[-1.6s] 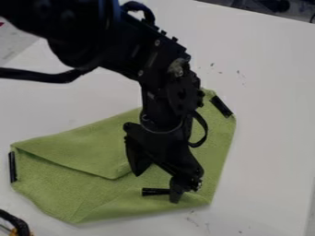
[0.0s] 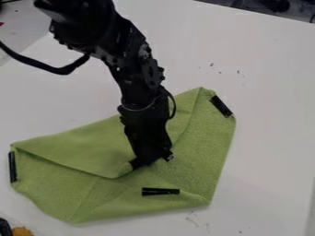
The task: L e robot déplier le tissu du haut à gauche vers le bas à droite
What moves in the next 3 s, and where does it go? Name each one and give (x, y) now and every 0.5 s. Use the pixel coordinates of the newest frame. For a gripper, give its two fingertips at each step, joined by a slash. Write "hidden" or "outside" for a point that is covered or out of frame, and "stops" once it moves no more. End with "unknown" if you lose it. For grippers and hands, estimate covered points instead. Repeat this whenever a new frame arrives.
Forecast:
green cloth with black tape: (130, 160) (128, 157) (126, 154) (123, 148) (121, 146) (120, 143) (120, 143)
black robot gripper: (139, 163)/(148, 164) (128, 128)/(136, 130) (116, 93)/(124, 96) (101, 89)/(108, 91) (96, 84)/(103, 86) (94, 77)/(100, 79) (94, 72)/(100, 73)

